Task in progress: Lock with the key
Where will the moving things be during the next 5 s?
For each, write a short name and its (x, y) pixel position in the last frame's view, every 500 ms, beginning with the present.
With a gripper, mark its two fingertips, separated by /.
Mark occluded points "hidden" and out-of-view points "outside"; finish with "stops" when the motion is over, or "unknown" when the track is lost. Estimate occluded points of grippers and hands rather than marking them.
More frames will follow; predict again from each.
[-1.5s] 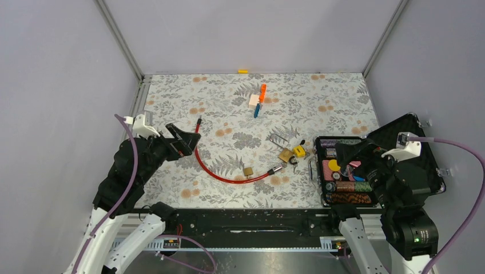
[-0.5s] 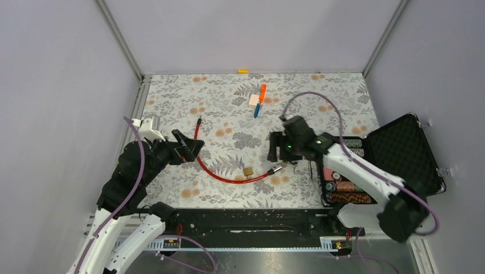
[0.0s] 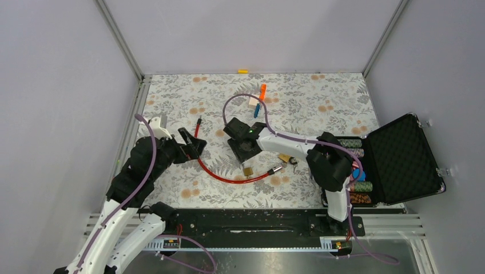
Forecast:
small brass padlock: (248, 171) (248, 171) (248, 171) (248, 170) (248, 170) (248, 170) (247, 169) hidden (244, 121) (247, 110) (249, 106)
robot's left gripper: (185, 145)/(205, 141) (176, 145)/(197, 139) (172, 148)/(193, 140) (168, 151)/(189, 142) (166, 156)/(185, 146) (165, 156)/(184, 146) (168, 156)/(188, 147) (207, 143)/(223, 142) (228, 121)/(247, 131) (232, 109)/(251, 122) (241, 105)/(254, 112)
robot's right gripper: (242, 160)/(251, 155) (240, 161)/(250, 155) (239, 165)/(249, 157) (238, 167)/(248, 159) (234, 168)/(243, 160) (237, 171)/(242, 166) (239, 166)/(239, 166) (240, 127)/(240, 127) (246, 112)/(246, 112) (251, 100)/(251, 100) (253, 100)/(253, 100)

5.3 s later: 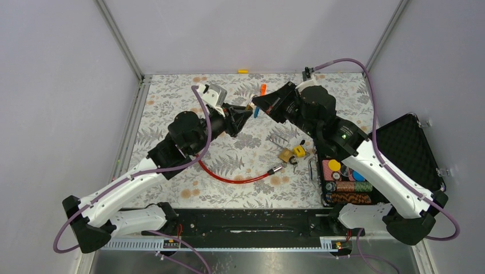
small brass padlock: (250, 106) (248, 107) (245, 115) (247, 120) (250, 132) (251, 143) (252, 144) (255, 143) (254, 139) (253, 132) (252, 130)
robot's left gripper: (247, 107)/(251, 110) (245, 110)/(247, 112) (243, 118)/(245, 121) (244, 119)/(246, 121) (248, 131)/(249, 133) (251, 144)/(251, 147) (252, 134)/(256, 154) (252, 134)/(255, 153) (257, 136)/(257, 140) (254, 131)/(255, 133) (254, 131)/(255, 133)
robot's right gripper: (254, 99)/(254, 99) (252, 101)/(267, 109) (254, 109)/(269, 109) (251, 121)/(256, 121) (260, 136)/(267, 126) (259, 145)/(261, 137) (260, 145)/(260, 145) (265, 142)/(265, 142) (262, 139)/(262, 139) (259, 140)/(263, 129) (262, 133)/(262, 132)

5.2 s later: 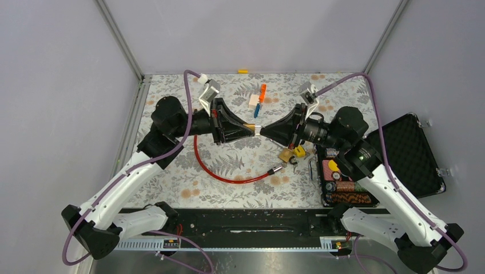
small brass padlock: (252, 129) (252, 123) (250, 117) (250, 119) (254, 133) (257, 143) (254, 147) (253, 145) (251, 144) (254, 118) (253, 98)
robot's left gripper: (255, 130)/(255, 132) (257, 124)/(257, 126) (256, 119)/(256, 121) (253, 119)/(254, 120) (242, 120)/(250, 139) (244, 127)/(250, 145) (248, 130)/(252, 145) (251, 136)/(252, 148) (251, 144)/(251, 145) (254, 119)/(254, 121) (254, 95)/(254, 97)
robot's right gripper: (260, 130)/(260, 130) (257, 125)/(257, 125) (254, 118)/(254, 118) (252, 119)/(252, 119) (261, 132)/(261, 132) (263, 141)/(263, 141) (259, 143)/(259, 143) (257, 143)/(257, 143) (254, 141)/(254, 141) (254, 131)/(268, 116) (246, 118)/(251, 106)

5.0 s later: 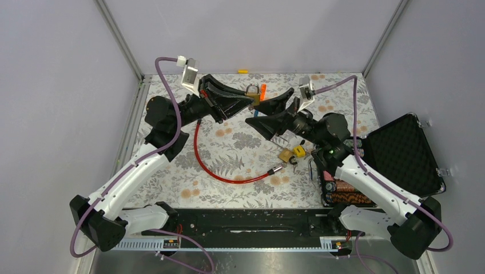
small brass padlock: (252, 96) (254, 96) (254, 95) (253, 99) (251, 103) (249, 106) (236, 101) (223, 96) (217, 121) (211, 148) (211, 157)
robot's left gripper: (254, 95)/(255, 97) (256, 95)/(256, 97) (256, 94)/(256, 96) (256, 94)/(256, 96) (254, 101)/(255, 102) (249, 102)/(249, 103) (226, 81)/(226, 82) (224, 94)/(225, 94) (212, 141)/(213, 140) (210, 154)/(213, 153) (200, 157)/(212, 150)
robot's right gripper: (246, 118)/(251, 104) (247, 110)/(249, 102) (247, 110)/(248, 102) (248, 107)/(248, 107) (249, 117)/(249, 117) (246, 119)/(246, 119) (239, 134)/(244, 125) (239, 126)/(248, 120) (257, 137)/(271, 135) (265, 140)/(280, 139) (270, 143)/(285, 143)

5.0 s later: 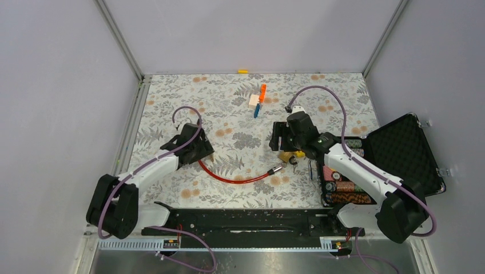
long-shackle brass padlock: (283, 151) (283, 151) (283, 151) (282, 149) (275, 140) (263, 127) (263, 124) (269, 129) (272, 141) (271, 129) (271, 119)
yellow padlock: (299, 152) (299, 152) (299, 152) (298, 152) (287, 150) (265, 148) (259, 148) (263, 147) (256, 157) stops
robot's left gripper: (199, 156)/(211, 149) (192, 144)/(209, 136) (191, 142)/(211, 134) (192, 141)/(211, 133) (199, 138)/(217, 132) (223, 121)/(239, 124) (231, 124)/(248, 128) (234, 128)/(251, 132) (234, 134)/(251, 136) (244, 134)/(261, 140) (258, 118)/(276, 126)
robot's right gripper: (270, 144)/(286, 144) (275, 140)/(290, 136) (273, 142)/(282, 133) (279, 140)/(279, 140) (279, 122)/(279, 122) (269, 115)/(269, 115) (270, 115)/(270, 115) (276, 120)/(276, 120) (277, 134)/(277, 134) (276, 120)/(276, 120) (279, 113)/(279, 113)

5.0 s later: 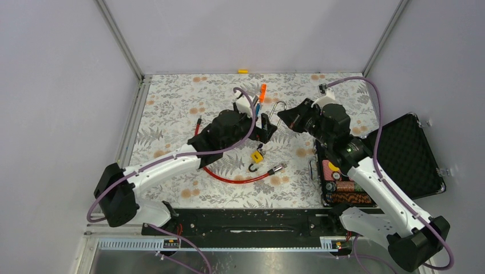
long-shackle brass padlock: (271, 119) (270, 120) (258, 130) (257, 143) (255, 148) (255, 145) (251, 126) (256, 116) (256, 118) (254, 122) (252, 126)
robot's left gripper: (258, 118)/(276, 126) (271, 125)/(274, 126) (257, 137)/(259, 139) (255, 149)/(255, 152) (252, 152)/(253, 156) (253, 145)/(253, 159) (257, 119)/(259, 142) (257, 111)/(257, 113) (257, 112)/(257, 114) (255, 117)/(255, 119) (253, 121)/(253, 123)
robot's right gripper: (279, 113)/(279, 113) (282, 113)/(283, 113) (275, 122)/(289, 117) (273, 141)/(278, 131) (268, 148)/(269, 135) (267, 139)/(267, 139) (274, 121)/(274, 121) (281, 113)/(281, 113) (277, 113)/(278, 109) (272, 127)/(277, 118) (275, 128)/(275, 128)

